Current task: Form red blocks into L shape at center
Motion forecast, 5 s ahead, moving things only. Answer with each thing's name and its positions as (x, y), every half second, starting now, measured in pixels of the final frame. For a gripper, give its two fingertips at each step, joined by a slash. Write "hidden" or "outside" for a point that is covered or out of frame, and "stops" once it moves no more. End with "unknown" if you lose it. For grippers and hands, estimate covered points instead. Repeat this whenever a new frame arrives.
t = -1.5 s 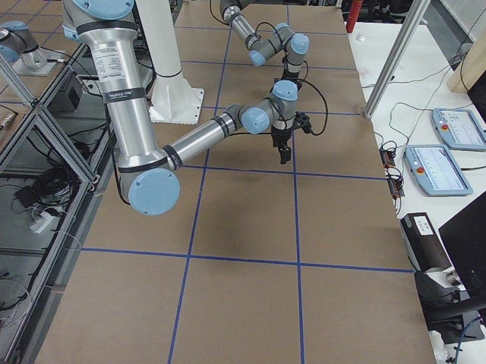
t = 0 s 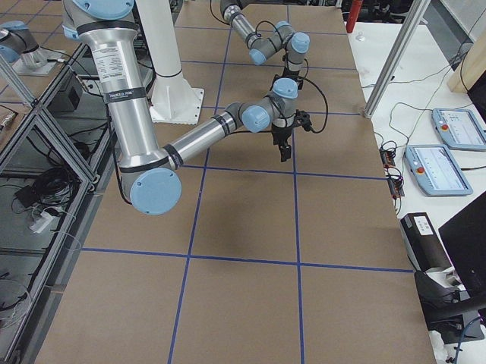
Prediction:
robot's left gripper: (276, 92)/(292, 94) (288, 79)/(304, 82) (292, 65)/(305, 72) (296, 42)/(303, 51) (294, 21)/(296, 29) outside/(284, 6) outside outside outside stops
robot's right gripper: (276, 145)/(283, 161) (279, 144)/(286, 159) (285, 152)/(293, 167) (295, 167)/(300, 185) (294, 184)/(300, 204) (287, 217)/(293, 242) (271, 232)/(273, 259) (267, 234)/(269, 261) (267, 234)/(269, 261) (267, 225)/(269, 252) (264, 220)/(264, 247)

